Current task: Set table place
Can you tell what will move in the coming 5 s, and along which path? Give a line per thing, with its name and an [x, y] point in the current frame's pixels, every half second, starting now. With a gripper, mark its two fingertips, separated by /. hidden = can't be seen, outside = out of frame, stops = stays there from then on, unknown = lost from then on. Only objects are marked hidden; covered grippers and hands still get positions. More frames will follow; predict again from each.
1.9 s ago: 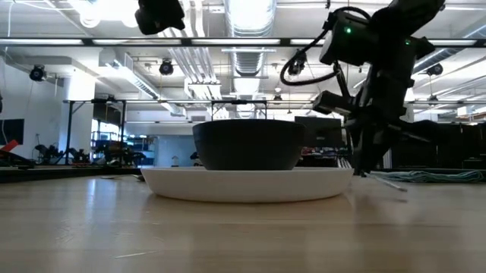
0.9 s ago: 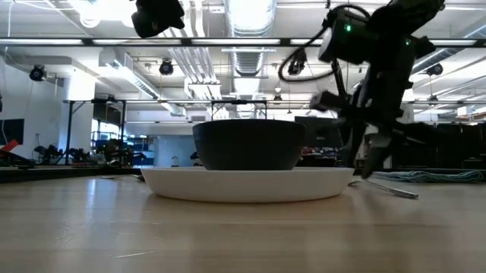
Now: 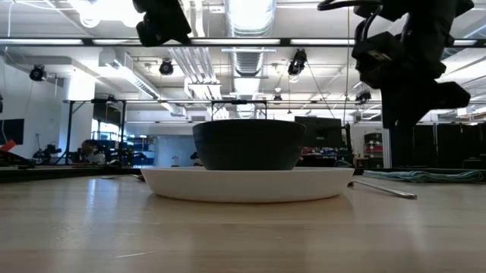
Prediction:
robot's left gripper: [187, 39]/[188, 32] [188, 42]/[188, 35] [187, 43]/[188, 35] [187, 43]/[188, 35] [187, 43]/[188, 35] [146, 91]/[143, 88] [156, 137]/[148, 139] [152, 133]/[148, 132] [137, 157]/[133, 157] [136, 167]/[132, 168] [137, 175]/[133, 176]
robot's right gripper: [389, 128]/[399, 134] [396, 171]/[397, 172] [394, 178]/[394, 178] [408, 192]/[408, 192] [399, 179]/[399, 179] [353, 98]/[356, 100] [365, 70]/[375, 83] [368, 74]/[379, 87] [363, 78]/[375, 90] stops

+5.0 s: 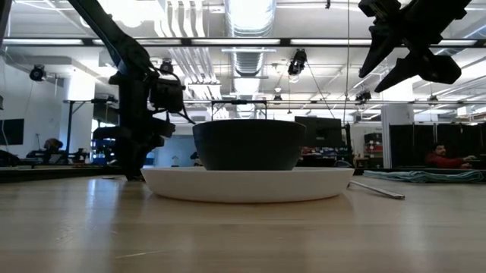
metal spoon: [129, 177] [126, 170] [164, 136] [203, 102] [219, 99] [220, 117] [221, 135] stops
robot's left gripper: [137, 175]/[133, 176] [141, 167]/[141, 167] [175, 110]/[175, 110] [200, 88]/[200, 88] [220, 114]/[220, 114] [219, 126]/[219, 126] [226, 126]/[224, 126] [234, 87]/[232, 86] outside outside outside
robot's right gripper: [362, 78]/[375, 90] [366, 81]/[379, 93] [367, 80]/[380, 92] [371, 79]/[383, 92] [372, 78]/[383, 91] [371, 78]/[382, 91] [371, 79]/[382, 91] [372, 77]/[382, 90] [363, 21]/[365, 39] outside outside

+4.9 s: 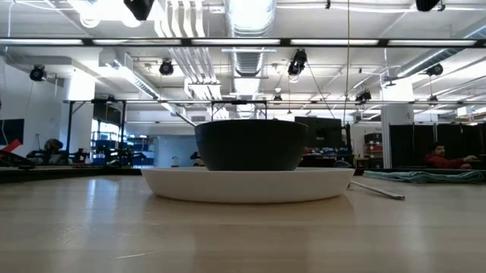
robot's left gripper: outside outside [122, 14]/[119, 9] [121, 63]/[118, 59] [121, 66]/[118, 62] stops
robot's right gripper: outside outside outside [408, 17]/[393, 36] [427, 2]/[406, 22] [427, 14]/[406, 30] [408, 27]/[393, 43] stops

